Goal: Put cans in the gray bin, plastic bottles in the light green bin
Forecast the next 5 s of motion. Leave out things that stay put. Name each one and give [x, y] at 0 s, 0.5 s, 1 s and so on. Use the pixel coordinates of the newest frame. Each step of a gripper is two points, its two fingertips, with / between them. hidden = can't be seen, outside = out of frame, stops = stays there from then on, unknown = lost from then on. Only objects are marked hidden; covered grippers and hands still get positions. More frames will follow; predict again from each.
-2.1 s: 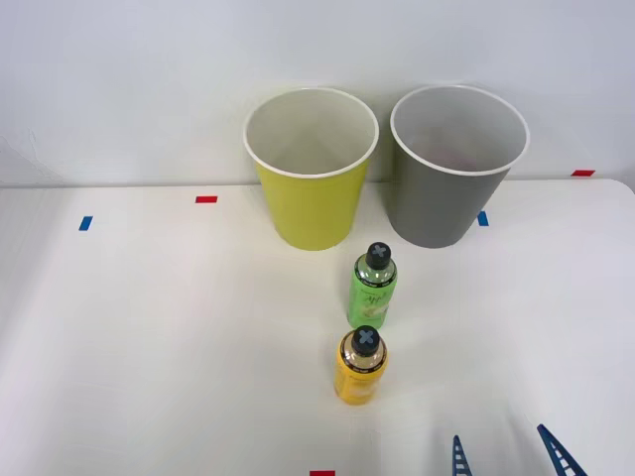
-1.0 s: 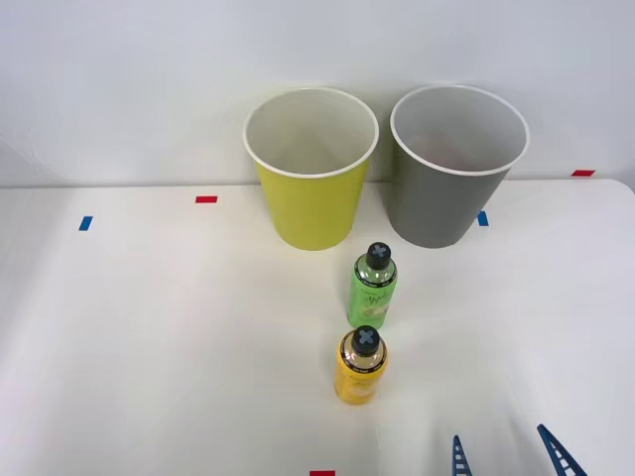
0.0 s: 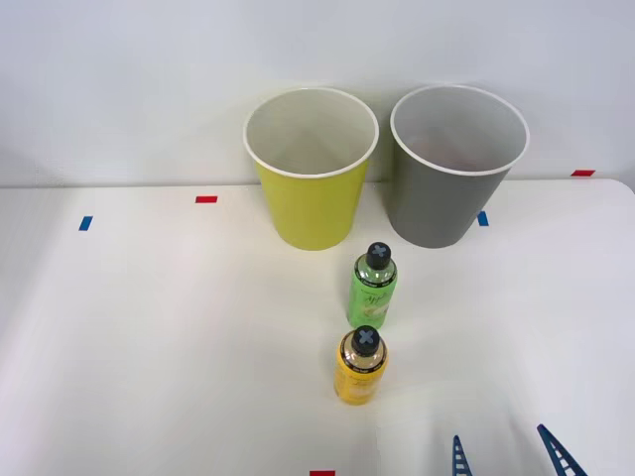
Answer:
yellow plastic bottle: [361, 366] [361, 366] [361, 366] [361, 366] [361, 366] [361, 366] [361, 366] [363, 365] [370, 363] [380, 361] [385, 330]
robot's right gripper: [460, 441]/[538, 431] [459, 443]/[536, 433] [426, 443]/[498, 413] [386, 436]/[455, 394] [362, 414]/[429, 372] [346, 384]/[413, 346] [327, 361]/[392, 325] [319, 348]/[382, 313] [339, 335]/[361, 323] [350, 337]/[368, 328] [376, 317]/[395, 308]

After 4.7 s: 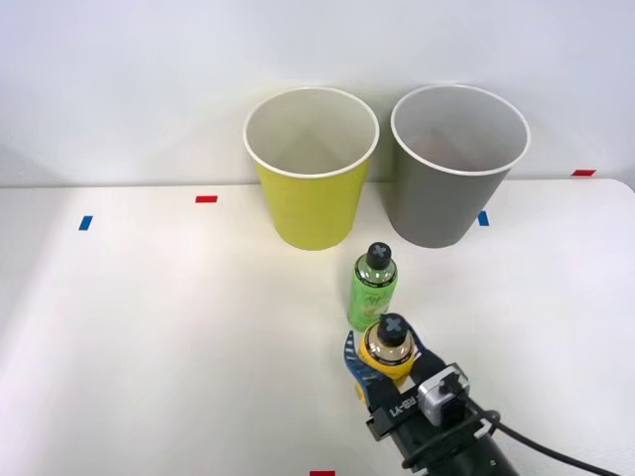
yellow plastic bottle: [385, 360] [386, 304] [387, 249] [352, 140] [325, 60] [314, 42] [309, 41] [299, 128] [325, 179] stops
robot's right gripper: [355, 329]/[373, 319] [380, 300]/[400, 291] [366, 217]/[387, 208] [316, 92]/[339, 85] [299, 2]/outside [284, 7]/[303, 3] [282, 7]/[307, 1] [257, 12]/outside outside outside [415, 109]/[499, 83]

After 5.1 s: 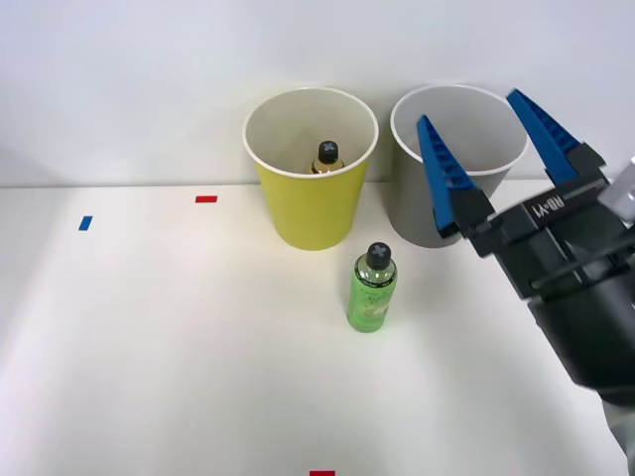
robot's right gripper: [429, 124]/[512, 99] [480, 218]/[560, 210] [493, 279]/[566, 283] [525, 313]/[607, 318] [538, 322]/[619, 333] [511, 335]/[588, 343] [480, 348]/[552, 353] [446, 370]/[516, 361] [436, 394]/[510, 378] [437, 413]/[513, 395] [440, 424]/[518, 407]

